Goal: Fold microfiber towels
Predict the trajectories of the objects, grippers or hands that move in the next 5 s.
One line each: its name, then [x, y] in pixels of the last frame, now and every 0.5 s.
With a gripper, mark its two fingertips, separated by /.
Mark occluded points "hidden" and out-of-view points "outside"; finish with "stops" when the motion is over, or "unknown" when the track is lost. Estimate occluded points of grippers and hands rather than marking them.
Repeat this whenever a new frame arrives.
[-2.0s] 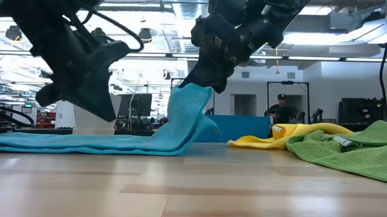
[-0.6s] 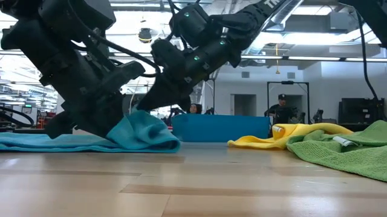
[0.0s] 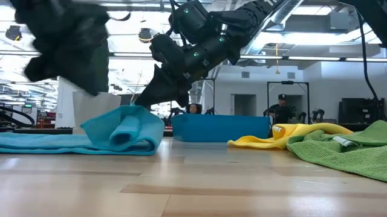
robot's left gripper: [93, 98]/[93, 98] [81, 136]/[81, 136] [99, 122]/[99, 122] [73, 124]/[73, 124] [83, 141]/[83, 141] [93, 142]/[93, 142] [101, 112]/[101, 112] [69, 142]/[69, 142] [87, 146]/[87, 146] [89, 145]/[89, 145] [91, 145]/[91, 145]
robot's right gripper: [137, 104]/[138, 105] [130, 98]/[130, 99] [131, 99]/[131, 100] [132, 101]/[132, 102] [125, 93]/[126, 95] [129, 97]/[129, 98] [137, 106]/[137, 107] [137, 107]/[138, 108] [135, 106]/[136, 107] [138, 108]/[139, 109] [134, 125]/[137, 128]

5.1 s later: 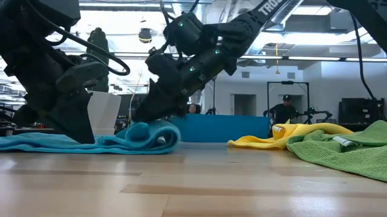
robot's left gripper: [91, 144]/[91, 144] [92, 144]/[92, 144] [91, 144]/[91, 144] [92, 144]/[92, 144] [98, 140]/[98, 140] [130, 74]/[130, 74] [164, 102]/[164, 102] [138, 121]/[138, 121] [141, 86]/[141, 86] [144, 126]/[144, 126] [131, 138]/[131, 138]
robot's right gripper: [134, 119]/[138, 122] [136, 98]/[143, 106] [156, 121]/[159, 123] [156, 141]/[157, 141] [125, 114]/[126, 115] [155, 87]/[156, 87] [186, 96]/[187, 96] [180, 119]/[181, 119] [174, 105]/[175, 106] [175, 106]/[176, 107] [175, 108]/[176, 109]

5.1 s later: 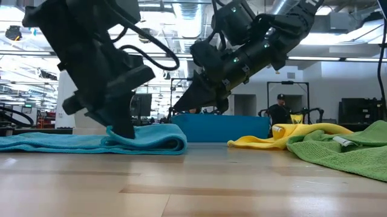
robot's left gripper: [131, 140]/[131, 140] [122, 144]/[122, 144] [124, 143]/[124, 143] [124, 143]/[124, 143] [146, 109]/[146, 109] [143, 131]/[143, 131] [132, 142]/[132, 142] [138, 126]/[138, 126] [131, 105]/[131, 105] [107, 139]/[107, 139] [112, 108]/[112, 108]
robot's right gripper: [175, 110]/[176, 111] [181, 127]/[181, 127] [173, 132]/[173, 132] [166, 107]/[166, 107] [165, 143]/[165, 144] [165, 141]/[166, 141] [152, 98]/[152, 99] [146, 149]/[147, 149] [147, 143]/[147, 143] [148, 144]/[148, 145] [145, 98]/[146, 99]

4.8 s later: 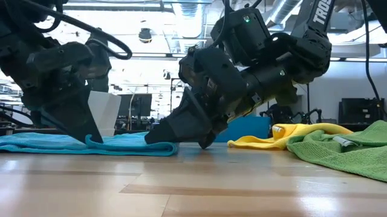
blue microfiber towel: [83, 145] [84, 144] [84, 144] [83, 145] [83, 142] [76, 131] [92, 132] [110, 133] [115, 135] [125, 137] [127, 140]
robot's left gripper: [98, 146]/[98, 146] [71, 85]/[71, 85] [36, 112]/[43, 109] [20, 138]/[28, 141] [35, 136]/[35, 136] [84, 98]/[85, 98] [130, 104]/[130, 104] [155, 98]/[155, 98] [167, 111]/[167, 111] [178, 110]/[178, 110] [181, 105]/[194, 94]
robot's right gripper: [147, 138]/[147, 138] [155, 89]/[156, 90] [161, 93]/[163, 98] [161, 93]/[163, 99] [163, 93]/[164, 98] [173, 111]/[174, 113] [186, 120]/[187, 122] [192, 127]/[193, 128] [194, 129]/[195, 130] [197, 131]/[198, 132] [195, 104]/[195, 107]

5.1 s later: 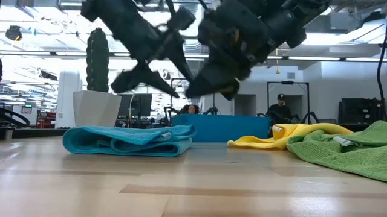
blue microfiber towel: [128, 141] [131, 140] [134, 140] [143, 140] [145, 140] [145, 139] [147, 138] [148, 138] [148, 138] stops
robot's left gripper: [178, 95]/[192, 82] [149, 89]/[154, 84] [151, 102]/[152, 101] [150, 128]/[150, 128] [132, 73]/[135, 67] [106, 86]/[115, 71] [101, 90]/[110, 76] [100, 91]/[109, 79] [116, 87]/[126, 76] [143, 96]/[152, 91] [144, 132]/[154, 127]
robot's right gripper: [185, 92]/[185, 96] [171, 142]/[173, 143] [171, 93]/[172, 95] [178, 127]/[180, 128] [199, 117]/[202, 121] [195, 133]/[198, 136] [192, 122]/[193, 122] [185, 115]/[186, 116] [195, 107]/[197, 110] [168, 123]/[171, 125] [169, 113]/[171, 115]

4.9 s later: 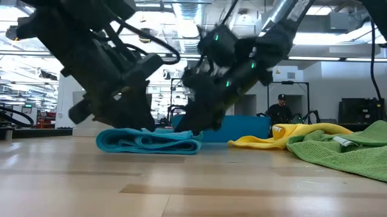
blue microfiber towel: [149, 141] [149, 141] [148, 141] [148, 142] [147, 142] [147, 143] [151, 138] [169, 124] [195, 123] [221, 121] hidden
robot's left gripper: [143, 134]/[153, 130] [144, 130]/[154, 126] [141, 135]/[150, 130] [114, 149]/[120, 148] [118, 148]/[124, 146] [119, 149]/[125, 146] [124, 88]/[130, 81] [116, 44]/[121, 35] [111, 46]/[117, 38] stops
robot's right gripper: [172, 134]/[174, 136] [181, 133]/[183, 134] [192, 107]/[193, 111] [198, 121]/[200, 124] [179, 93]/[182, 100] [169, 149]/[174, 148] [177, 156]/[177, 156] [182, 100]/[183, 101] [200, 87]/[201, 88] [220, 111]/[221, 111] [225, 118]/[232, 119]

